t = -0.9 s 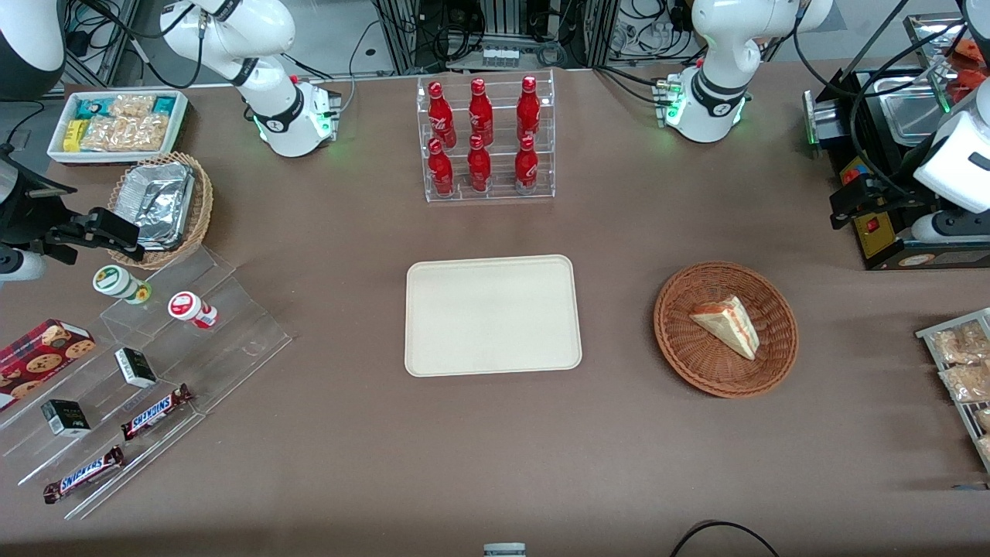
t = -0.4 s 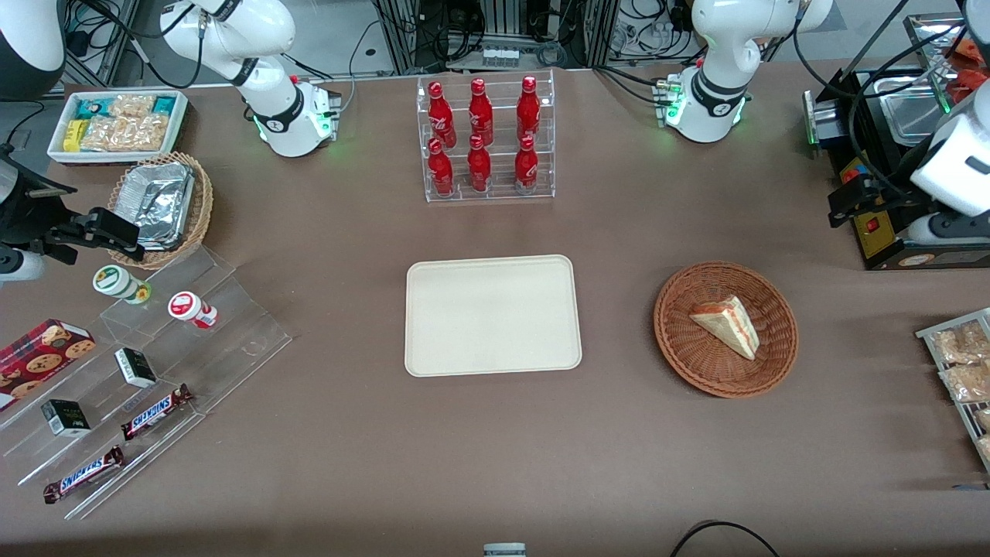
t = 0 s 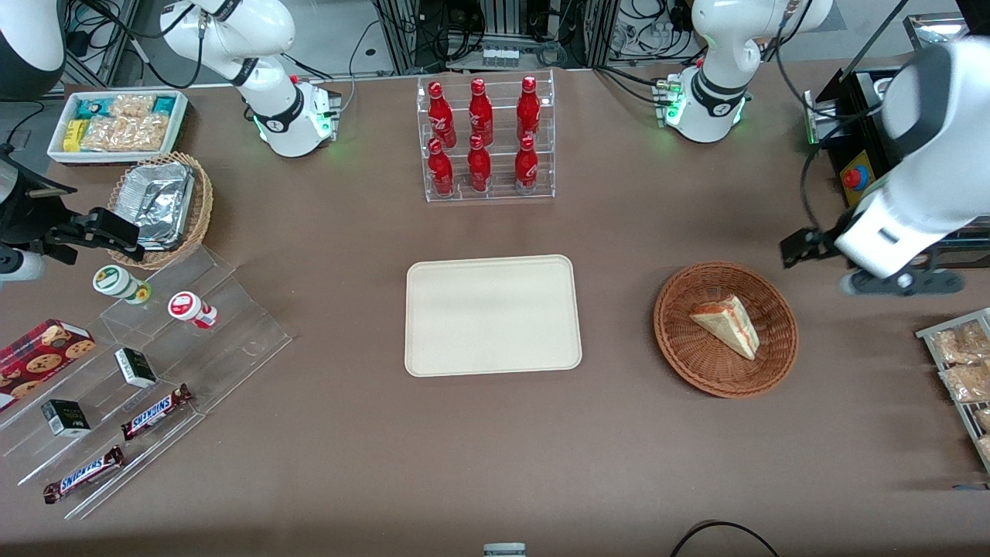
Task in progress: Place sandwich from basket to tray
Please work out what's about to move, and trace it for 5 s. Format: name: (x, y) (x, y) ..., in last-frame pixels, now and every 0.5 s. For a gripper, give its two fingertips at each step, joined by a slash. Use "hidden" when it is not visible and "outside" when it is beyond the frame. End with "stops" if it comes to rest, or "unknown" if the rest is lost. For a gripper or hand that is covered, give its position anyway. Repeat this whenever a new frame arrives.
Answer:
triangular sandwich: (729, 325) (729, 325) (729, 325) (729, 325) (729, 325) (716, 323) (700, 320) (651, 317) (569, 310) (516, 306) (504, 306)
gripper: (788, 263)/(846, 263) (749, 295)/(794, 282) (736, 310)/(769, 284) (728, 322)/(757, 294) (715, 329)/(741, 301) (718, 325)/(729, 313) (725, 319)/(734, 310) (640, 297)/(653, 291) (549, 282)/(557, 280) (508, 284)/(514, 283) (498, 291)/(505, 291)

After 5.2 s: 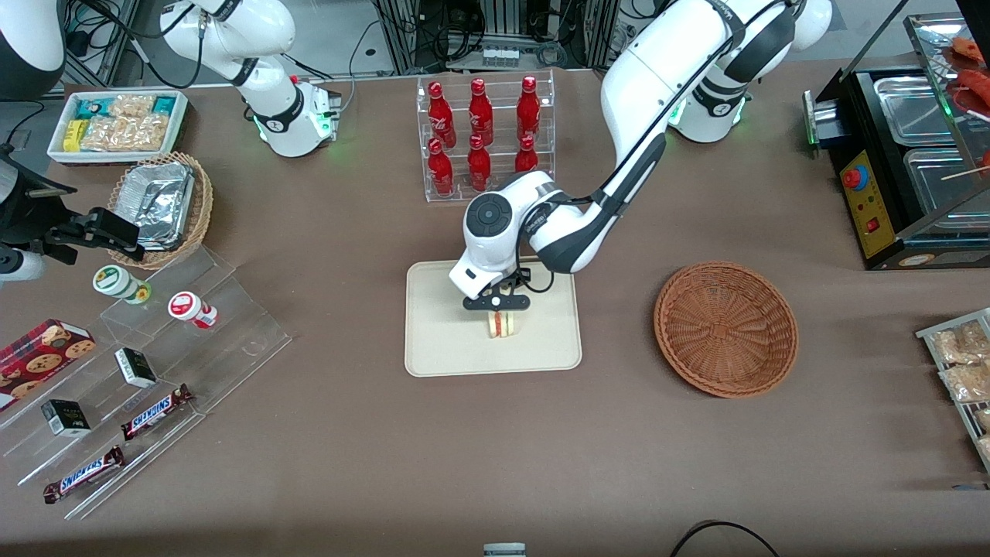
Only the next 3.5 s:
gripper: (498, 290)/(504, 290) (483, 291)/(511, 290) (479, 292)/(523, 286) (549, 290)/(598, 276) (658, 276)/(715, 261) (747, 247)/(809, 239) (825, 222)/(890, 219) (833, 229)/(898, 227)

